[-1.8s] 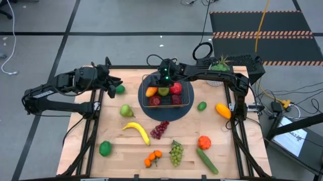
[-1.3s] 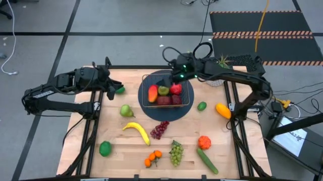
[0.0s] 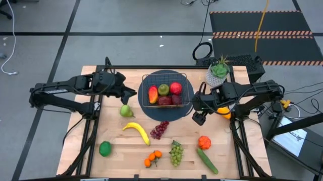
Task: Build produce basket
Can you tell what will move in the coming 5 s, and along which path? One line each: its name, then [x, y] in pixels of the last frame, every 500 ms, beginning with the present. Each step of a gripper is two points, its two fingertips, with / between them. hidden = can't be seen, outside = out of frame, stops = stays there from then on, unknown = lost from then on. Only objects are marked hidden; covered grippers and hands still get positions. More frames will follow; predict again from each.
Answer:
bumpy orange fruit: [204, 142] [204, 142] [204, 142] [204, 142] [204, 141] [201, 142] [198, 143] [193, 140] [187, 131] [182, 121] [179, 105]
robot's left gripper: [136, 92]/[137, 93] [147, 104]/[149, 106] [155, 117]/[156, 119] [155, 122]/[156, 123] [156, 118]/[157, 119] [156, 116]/[158, 118] [156, 116]/[158, 118] [156, 116]/[158, 118] [156, 116]/[158, 118] [155, 116]/[157, 118] [141, 109]/[143, 111]
robot's right gripper: [196, 118]/[203, 109] [200, 126]/[205, 114] [209, 140]/[208, 128] [209, 149]/[204, 135] [207, 148]/[203, 135] [204, 148]/[201, 137] [202, 146]/[200, 137] [195, 148]/[194, 141] [189, 132]/[185, 131] [185, 123]/[183, 126] [183, 105]/[180, 107]

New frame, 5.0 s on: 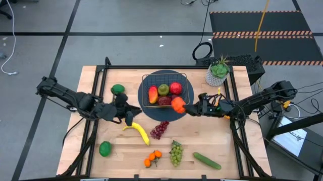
bumpy orange fruit: [179, 105] [174, 87] [176, 88] [177, 88] [179, 92] stops
yellow mango: [224, 111] [224, 111] [224, 111] [224, 111] [224, 111] [224, 111] [224, 111] [224, 111] [224, 111] [222, 108] [208, 95]
robot's left gripper: [141, 109]/[143, 111] [131, 100]/[132, 102] [129, 103]/[130, 106] [129, 103]/[130, 106] [129, 96]/[131, 98] [129, 88]/[131, 91] [132, 84]/[134, 86] stops
robot's right gripper: [183, 105]/[180, 107] [175, 90]/[177, 89] [176, 88]/[183, 87] [175, 91]/[183, 88] [182, 92]/[190, 88] [207, 104]/[219, 100] [215, 108]/[224, 100] [220, 112]/[228, 103] [220, 113]/[226, 106] [218, 109]/[223, 103] [206, 96]/[211, 91]

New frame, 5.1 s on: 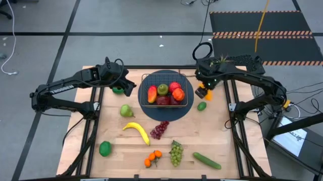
yellow mango: [205, 92] [179, 77] [171, 58] [171, 56] [171, 58] [171, 61] [172, 63] [171, 71] [169, 83] [167, 95] [167, 97]
robot's left gripper: [135, 84]/[137, 86] [135, 83]/[137, 85] [136, 85]/[138, 86] [137, 84]/[139, 86] [138, 87]/[140, 89] [139, 90]/[140, 92] [139, 90]/[140, 92] [138, 87]/[140, 89] [139, 87]/[140, 89] [135, 94]/[137, 96] [132, 107]/[133, 111]
robot's right gripper: [200, 93]/[206, 88] [174, 79]/[177, 76] [171, 56]/[171, 51] [171, 59]/[171, 50] [171, 56]/[170, 54] [170, 56]/[170, 59] [170, 63]/[172, 62] [170, 66]/[175, 64] [161, 85]/[166, 82] [164, 89]/[171, 85] [163, 82]/[169, 79]

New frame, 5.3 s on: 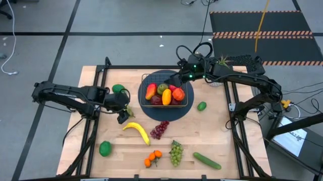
green pear: [127, 111] [127, 111] [127, 111] [127, 111] [127, 112] [127, 112] [126, 111] [129, 111] [134, 110] [134, 99] [130, 85]
robot's left gripper: [127, 109]/[130, 116] [126, 106]/[127, 115] [130, 101]/[128, 111] [129, 99]/[128, 112] [128, 101]/[126, 113] [126, 104]/[122, 116] [127, 104]/[123, 115] [128, 104]/[126, 114] [133, 107]/[133, 116] [134, 94]/[132, 104] [131, 80]/[124, 88]

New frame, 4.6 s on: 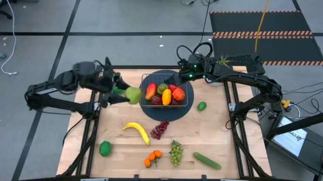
green pear: [133, 96] [129, 82] [131, 81] [133, 76] [134, 71] [145, 72] [155, 74] [161, 83] [157, 91] [152, 98] [149, 100]
robot's left gripper: [134, 90]/[130, 100] [131, 79]/[123, 86] [133, 79]/[126, 84] [132, 69]/[130, 82] [131, 63]/[132, 78] [142, 65]/[142, 70] [153, 72]/[155, 76] [159, 80]/[164, 86] [150, 90]/[156, 96] [147, 92]/[155, 99] [155, 103]/[160, 107]
robot's right gripper: [164, 81]/[169, 78] [165, 81]/[170, 77] [166, 83]/[169, 77] [166, 84]/[169, 78] [171, 82]/[172, 74] [172, 81]/[173, 73] [177, 82]/[177, 73] [188, 83]/[186, 73] [194, 86]/[193, 78] [199, 98]/[194, 88] [202, 103]/[194, 94]

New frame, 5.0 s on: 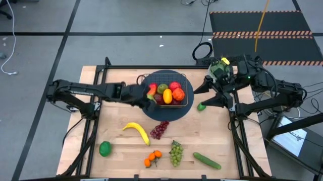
robot's left gripper: [155, 103]/[160, 107] [150, 123]/[154, 126] [150, 117]/[153, 121] [133, 113]/[137, 120] [114, 99]/[121, 104] [114, 88]/[121, 93] [120, 93]/[123, 99] [116, 81]/[119, 90] [115, 80]/[118, 91] [112, 85]/[114, 96] [117, 82]/[117, 94]
robot's right gripper: [202, 103]/[194, 94] [201, 108]/[193, 96] [197, 102]/[193, 93] [195, 89]/[195, 85] [195, 87]/[196, 84] [192, 85]/[194, 84] [190, 89]/[193, 88] [185, 95]/[188, 95] [183, 95]/[186, 95] [183, 93]/[186, 93] [184, 89]/[186, 89]

